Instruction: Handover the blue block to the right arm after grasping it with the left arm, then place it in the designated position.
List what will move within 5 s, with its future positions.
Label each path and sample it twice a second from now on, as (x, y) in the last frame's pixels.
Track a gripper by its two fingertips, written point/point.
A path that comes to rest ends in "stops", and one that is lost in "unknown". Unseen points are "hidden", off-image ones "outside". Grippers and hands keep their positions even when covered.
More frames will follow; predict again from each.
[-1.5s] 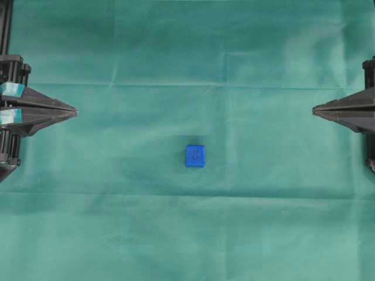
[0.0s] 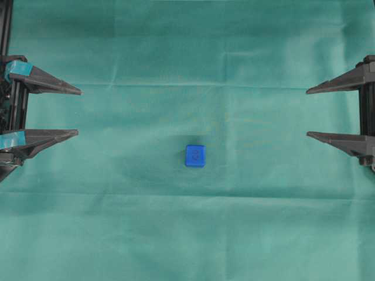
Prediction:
left gripper: (81, 93)/(79, 132) (121, 93)/(119, 132) (161, 93)/(160, 132) (189, 96)/(189, 135) (200, 103)/(201, 142) (199, 115)/(200, 150) (200, 117)/(201, 150) (200, 117)/(201, 150) (201, 119)/(201, 152) (202, 129)/(202, 161) (202, 138)/(201, 166)
right gripper: (306, 93)/(306, 133) (305, 93)/(306, 133) (304, 93)/(305, 133) (303, 93)/(304, 133) (303, 93)/(304, 133) (302, 94)/(302, 135) (301, 95)/(302, 135) (301, 95)/(302, 135) (301, 95)/(302, 135) (300, 96)/(301, 135) (298, 96)/(299, 136)

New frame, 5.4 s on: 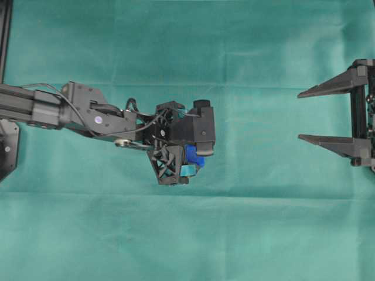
blue block: (195, 156) (195, 156) (195, 154) (194, 153) (194, 147) (195, 138) (195, 132) (195, 131) (195, 131) (195, 131) (193, 127)
left gripper: (201, 141)/(200, 167) (201, 143)/(200, 168) (201, 145)/(200, 165) (200, 144)/(198, 163) (201, 137)/(200, 158) (202, 126)/(202, 153) (202, 119)/(203, 149) (201, 117)/(203, 148) (201, 117)/(203, 148) (201, 117)/(203, 148) (200, 113)/(203, 145)

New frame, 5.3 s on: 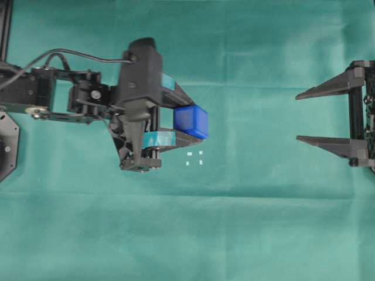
blue block: (191, 122) (182, 110) stops
left gripper: (198, 108)/(203, 140) (197, 97)/(196, 131) stops
right gripper: (295, 98)/(296, 138) (295, 98)/(296, 138) (296, 96)/(296, 137) (296, 95)/(296, 136) (297, 97)/(297, 135) (301, 102)/(297, 134) (305, 108)/(297, 133) (307, 111)/(297, 133) (307, 111)/(297, 133) (301, 111)/(292, 133) (271, 110)/(266, 131)

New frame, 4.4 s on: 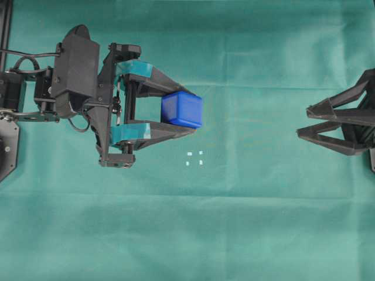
blue block: (182, 109) (181, 110) (181, 110) (181, 110) (181, 110) (181, 109) (181, 108) (181, 107) (191, 105) (202, 103) (212, 101)
left gripper: (196, 97)/(195, 131) (196, 97)/(195, 131) (196, 97)/(195, 131) (196, 97)/(195, 131) (196, 97)/(195, 131) (196, 96)/(195, 129) (195, 95)/(194, 129) (192, 91)/(191, 131) (180, 91)/(179, 132) (167, 91)/(166, 132) (155, 90)/(154, 133)
right gripper: (306, 111)/(296, 133) (276, 110)/(271, 132) (240, 108)/(240, 129) (186, 105)/(196, 126) (160, 107)/(177, 127) (158, 107)/(174, 125) (158, 105)/(173, 124) (158, 102)/(172, 124) (169, 100)/(181, 122) (180, 97)/(191, 120) (191, 95)/(200, 118)

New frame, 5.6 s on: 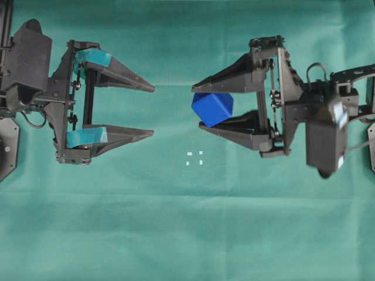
blue block: (212, 107) (216, 102) (217, 101) (217, 100) (217, 100) (219, 100) (220, 99) (229, 104) (237, 108) (227, 120) (216, 132)
right gripper: (192, 89)/(199, 125) (196, 84)/(200, 123) (198, 82)/(200, 122) (199, 81)/(201, 122) (199, 81)/(201, 122) (201, 81)/(202, 121) (203, 81)/(203, 120) (212, 86)/(211, 123) (222, 92)/(218, 126) (213, 105)/(211, 138) (204, 118)/(202, 149)

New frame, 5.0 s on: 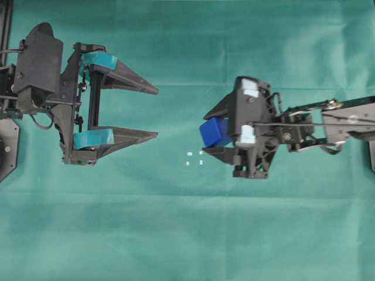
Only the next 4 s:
blue block: (216, 132) (201, 149) (188, 159) (184, 161) (184, 162) (188, 162) (196, 159) stops
right gripper: (203, 118)/(202, 149) (190, 136)/(190, 165) (180, 146)/(179, 173) (176, 148)/(175, 174) (175, 146)/(175, 174) (174, 144)/(174, 174) (175, 139)/(174, 171) (182, 122)/(180, 157) (193, 103)/(190, 141)

